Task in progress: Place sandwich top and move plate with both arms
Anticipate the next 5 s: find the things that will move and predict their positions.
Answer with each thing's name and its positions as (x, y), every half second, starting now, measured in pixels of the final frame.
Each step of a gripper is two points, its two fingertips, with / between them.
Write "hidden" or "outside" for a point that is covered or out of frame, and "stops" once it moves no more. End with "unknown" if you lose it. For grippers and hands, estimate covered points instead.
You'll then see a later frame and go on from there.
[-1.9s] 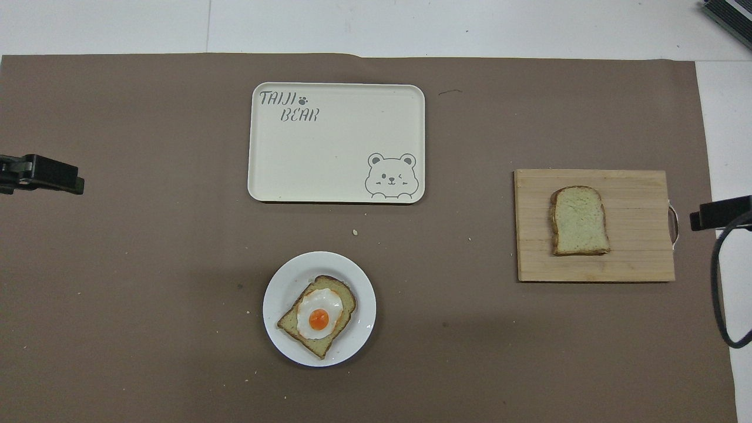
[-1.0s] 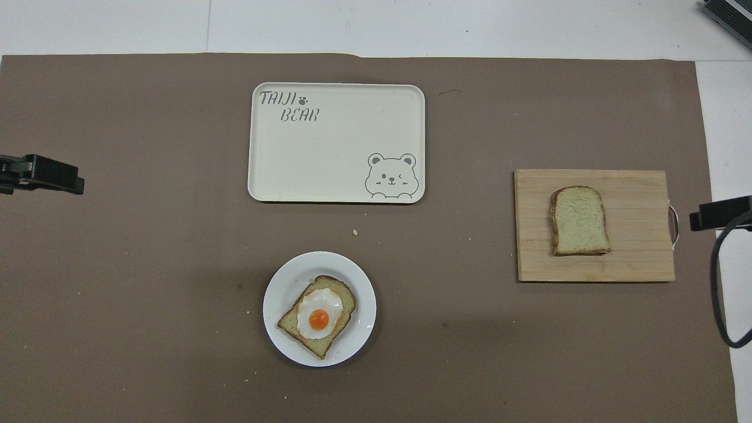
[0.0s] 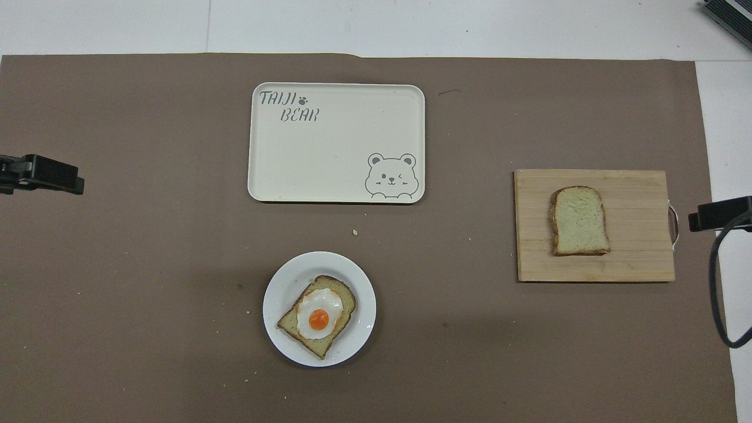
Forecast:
robot's left gripper: (76, 187)/(10, 187) (76, 187)/(10, 187) (76, 187)/(10, 187) (76, 187)/(10, 187) (76, 187)/(10, 187) (76, 187)/(10, 187) (102, 192)/(41, 191) (141, 206)/(91, 208) (136, 205)/(85, 209) stops
robot's right gripper: outside/(696, 222) outside/(696, 222) outside/(696, 222) outside/(696, 222) outside/(697, 223) outside/(699, 223) outside/(703, 222) outside/(705, 222) (745, 212)/(681, 211) (698, 199)/(643, 202) (670, 187)/(624, 190)

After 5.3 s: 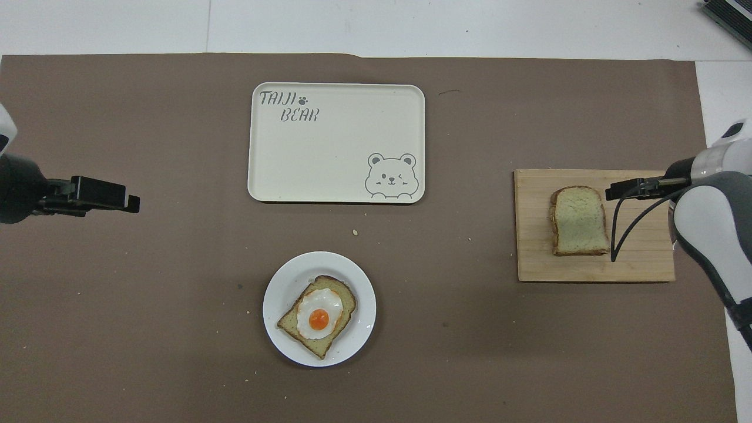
plain bread slice: (579, 221) (579, 221) (579, 221) (579, 221) (579, 221) (579, 220) (583, 218) (594, 215) (577, 223) (520, 229) (466, 237)
robot's right gripper: (652, 192)/(609, 194) (627, 203)/(590, 206) (620, 213)/(585, 218) (612, 218)/(584, 221) (601, 220)/(590, 221) (599, 220)/(597, 220) (603, 215)/(601, 215) (620, 212)/(618, 213) (600, 218)/(598, 219) (543, 225)/(541, 225) (494, 234)/(492, 234)

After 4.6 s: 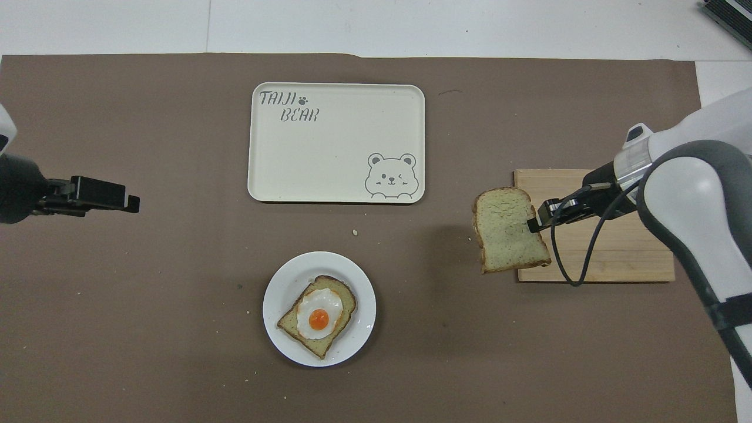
plain bread slice: (510, 230) (456, 238) (386, 251) (337, 277) (319, 293) (315, 305) (319, 311) stops
robot's left gripper: (134, 205)/(83, 209) (134, 205)/(83, 209) (134, 205)/(83, 209) (134, 205)/(83, 209) (134, 205)/(83, 209) (134, 205)/(83, 209) (134, 205)/(83, 209) (126, 200)/(74, 204) (149, 213)/(99, 216) (208, 238)/(170, 237) (246, 269)/(218, 267)
robot's right gripper: (530, 227)/(528, 227) (485, 234)/(482, 234) (411, 251)/(409, 251) (360, 277)/(358, 277) (343, 293)/(340, 293) (341, 309)/(338, 309) (345, 312)/(341, 312) (370, 285)/(337, 288) (429, 247)/(383, 255) (491, 212)/(441, 219) (560, 210)/(504, 215)

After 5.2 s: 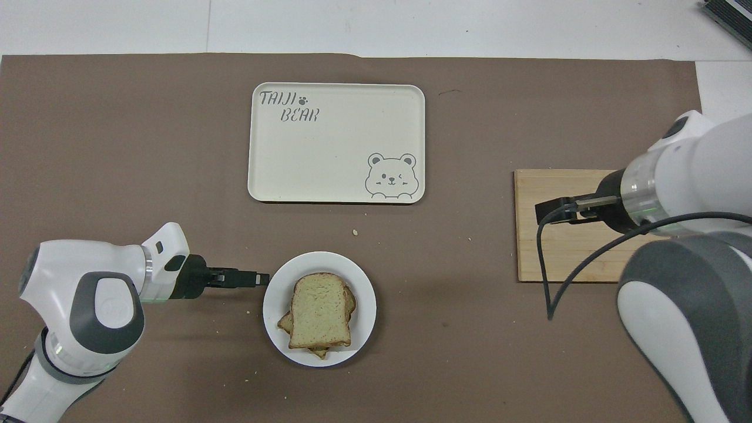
plain bread slice: (320, 311) (320, 311) (322, 310) (331, 306) (326, 271) (328, 205) (330, 167) (339, 151) stops
round white plate: (320, 309) (320, 309) (321, 308) (326, 306) (322, 271) (324, 205) (327, 169) (335, 152) stops
egg-topped bread slice: (317, 316) (317, 316) (319, 315) (325, 313) (322, 281) (324, 214) (328, 178) (336, 160) stops
robot's left gripper: (266, 278)/(239, 277) (285, 295)/(263, 293) (280, 300)/(276, 299) (281, 298)/(279, 298) (273, 266)/(272, 266) (274, 200)/(273, 200) (275, 160)/(274, 161) (294, 152)/(293, 152) (290, 138)/(278, 146) (247, 129)/(219, 140) (179, 141)/(138, 146)
robot's right gripper: (599, 212)/(542, 217) (671, 208)/(608, 208) (725, 197)/(655, 194) (733, 199)/(663, 200) (742, 203)/(671, 205) stops

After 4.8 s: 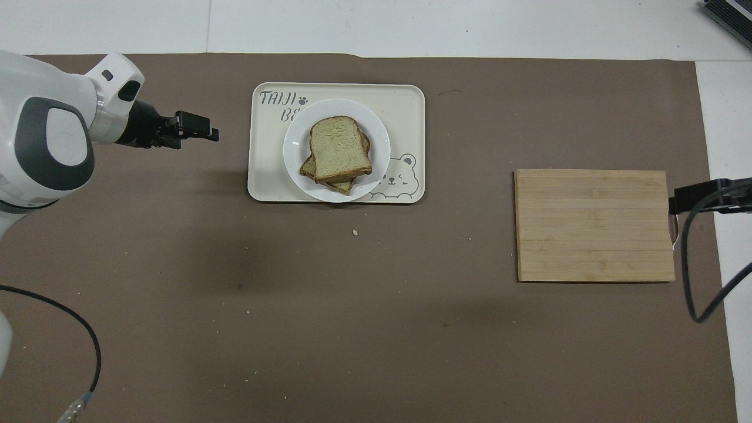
robot's left gripper: (214, 135)/(179, 143) (124, 146)/(73, 149) (73, 168)/(9, 171) (62, 191)/outside (66, 200)/outside (67, 213)/outside (70, 217)/(1, 216) (71, 217)/(2, 217) stops

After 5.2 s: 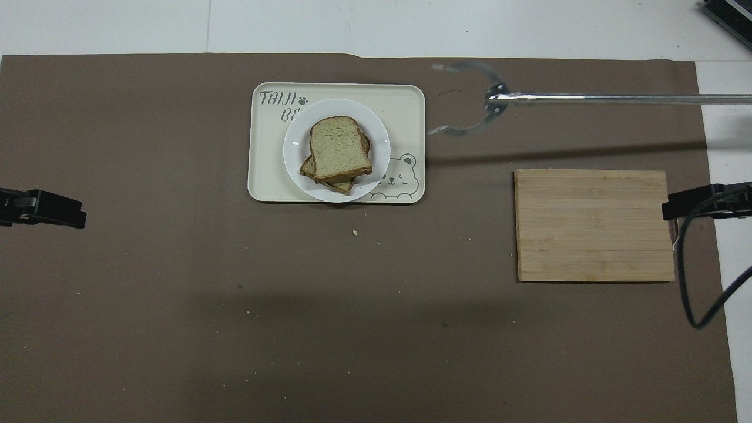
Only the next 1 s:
long metal grabber tool: (611, 99) (561, 150) (564, 137)
robot's left gripper: (78, 220)/(9, 219) (78, 220)/(10, 219) (95, 212)/(31, 212)

